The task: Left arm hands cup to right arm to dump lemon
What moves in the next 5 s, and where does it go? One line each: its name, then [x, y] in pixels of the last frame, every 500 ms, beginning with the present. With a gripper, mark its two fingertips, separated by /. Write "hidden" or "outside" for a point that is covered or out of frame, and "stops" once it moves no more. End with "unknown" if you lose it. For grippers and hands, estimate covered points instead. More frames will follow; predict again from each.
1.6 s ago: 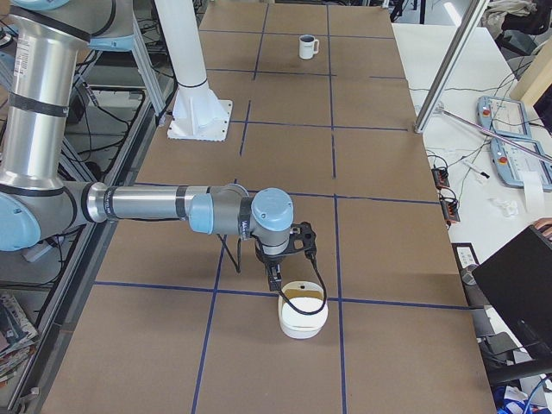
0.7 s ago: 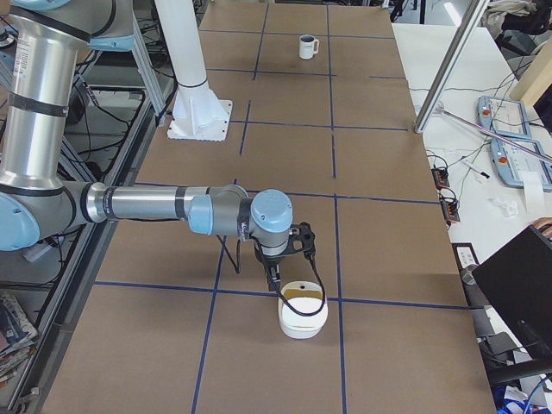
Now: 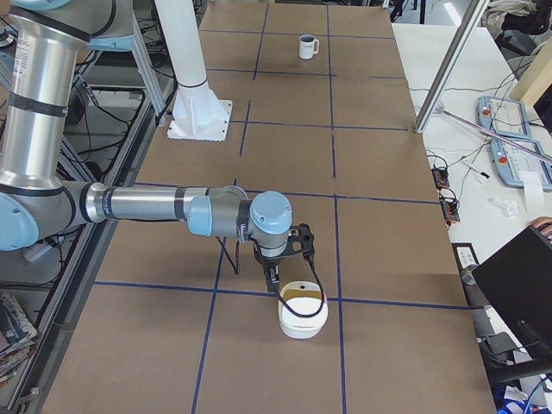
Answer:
white mug: [307, 47] [307, 47] [307, 47] [307, 47] [307, 47] [307, 47] [307, 47] [308, 47] [310, 49] [315, 53] [320, 57]
robot's left gripper: outside outside outside [308, 9]/[306, 15] [313, 18]/[312, 24] [309, 28]/[309, 35] [311, 33]/[309, 40] [310, 38]/[309, 44] [310, 42]/[310, 42] [316, 40]/[316, 41] [318, 51]/[319, 51]
robot's right gripper: [267, 255]/[271, 284] [266, 255]/[271, 285] [262, 253]/[268, 283] [261, 246]/[268, 276] [263, 238]/[272, 265] [263, 237]/[272, 265] [263, 238]/[272, 265] [262, 238]/[272, 265] [263, 237]/[273, 264] [278, 212]/[288, 236] [302, 167]/[311, 187]

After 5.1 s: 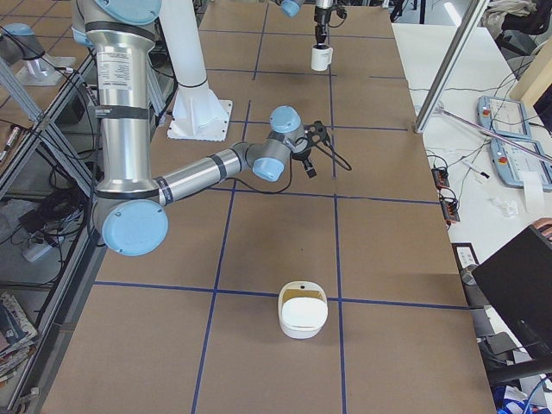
white mug: [321, 58] [316, 63] [310, 69] [305, 74] [298, 76] [291, 78] [284, 80] [283, 79] [284, 83] [286, 87] [288, 93]
robot's left gripper: [319, 53]/[319, 53] [318, 60]/[318, 60] [312, 65]/[312, 66] [302, 70]/[302, 70] [293, 74]/[293, 75] [287, 76]/[287, 76] [282, 74]/[282, 75] [280, 74]/[280, 74] [279, 70]/[280, 74] [287, 54]/[289, 59] [289, 51]/[292, 56]
robot's right gripper: [303, 156]/[312, 175] [293, 115]/[303, 130] [280, 87]/[289, 100] [278, 83]/[288, 94] [278, 81]/[289, 91] [278, 79]/[289, 90] [279, 80]/[289, 91] [278, 83]/[288, 92] [278, 83]/[288, 92] [279, 86]/[289, 95] [284, 100]/[293, 112]

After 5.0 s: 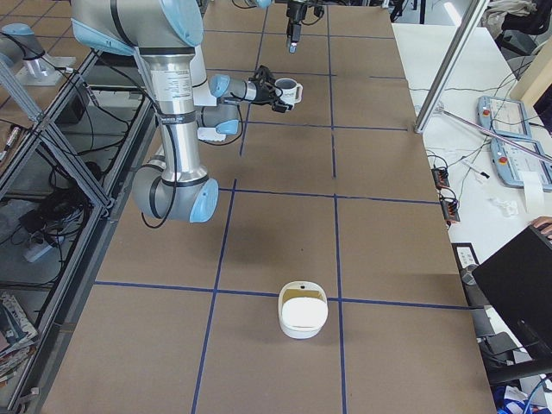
white mug: [287, 91] [295, 124] [303, 156] [307, 203] [307, 225] [307, 241] [307, 253] [308, 258] [310, 263] [311, 266] [313, 266]
robot's right gripper: [284, 98]/[292, 110] [292, 127]/[298, 142] [300, 156]/[303, 176] [304, 197]/[301, 221] [305, 218]/[295, 242] [313, 226]/[299, 244] [316, 236]/[300, 248] [316, 250]/[300, 255] [324, 252]/[307, 251] [322, 261]/[306, 254] [326, 260]/[309, 250]

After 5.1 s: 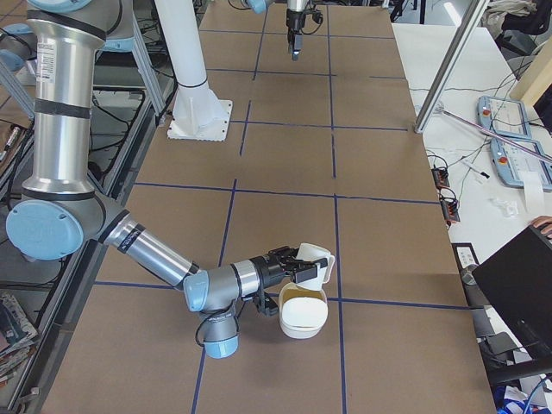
white mug: [313, 267] [320, 248] [327, 230] [333, 211] [339, 189] [345, 166] [347, 143] [328, 123] [314, 107] [307, 100] [301, 92]
robot's left gripper: [292, 56]/[295, 63] [293, 56]/[297, 63] [293, 57]/[297, 63] [293, 57]/[296, 64] [292, 56]/[296, 63] [292, 56]/[296, 63] [292, 56]/[296, 63] [293, 56]/[297, 62] [295, 57]/[299, 64] [298, 59]/[303, 66] [302, 64]/[307, 71]
robot's right gripper: [327, 260]/[310, 250] [326, 256]/[309, 242] [334, 232]/[315, 222] [349, 202]/[329, 202] [371, 175]/[351, 188] [359, 153]/[347, 174] [347, 132]/[340, 153] [330, 112]/[327, 131] [311, 106]/[310, 121] [301, 98]/[303, 112] [297, 94]/[301, 106]

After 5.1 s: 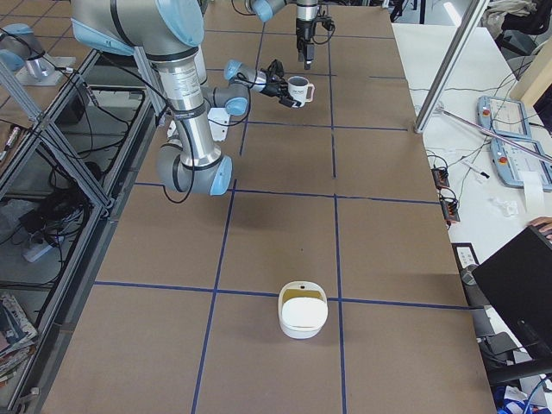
white mug: [299, 91] [299, 88] [299, 86] [300, 86] [300, 85] [301, 85] [302, 78] [302, 70] [298, 60] [299, 50] [301, 39]
robot's left gripper: [302, 64]/[308, 72] [300, 68]/[306, 77] [297, 74]/[301, 82] [296, 75]/[300, 81] [296, 76]/[299, 81] [297, 78]/[298, 79] [297, 76]/[297, 76] [300, 63]/[300, 63] [297, 55]/[297, 56] [300, 39]/[300, 39] [303, 28]/[303, 28]
robot's right gripper: [297, 94]/[301, 105] [297, 94]/[301, 104] [297, 90]/[302, 100] [298, 89]/[302, 99] [298, 89]/[303, 98] [298, 88]/[302, 99] [293, 93]/[298, 103] [288, 96]/[293, 106] [287, 104]/[292, 115] [289, 111]/[294, 124] [299, 121]/[305, 135]

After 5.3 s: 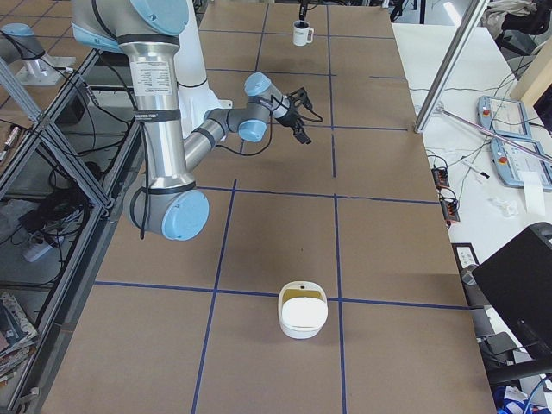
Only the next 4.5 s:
white mug: [302, 34] [303, 38] [302, 41] [302, 43] stops
robot's left gripper: [303, 28]/[303, 28] [303, 32]/[303, 33] [302, 36]/[302, 36] [303, 37]/[303, 38] [303, 34]/[302, 38] [310, 9]/[308, 16] outside outside stops
robot's right gripper: [304, 127]/[310, 143] [309, 136]/[313, 155] [309, 134]/[314, 154] [310, 134]/[314, 154] [312, 135]/[316, 157] [315, 157]/[315, 180] [295, 198]/[295, 223] [267, 223]/[265, 250] [261, 230]/[258, 258] [269, 227]/[266, 254]

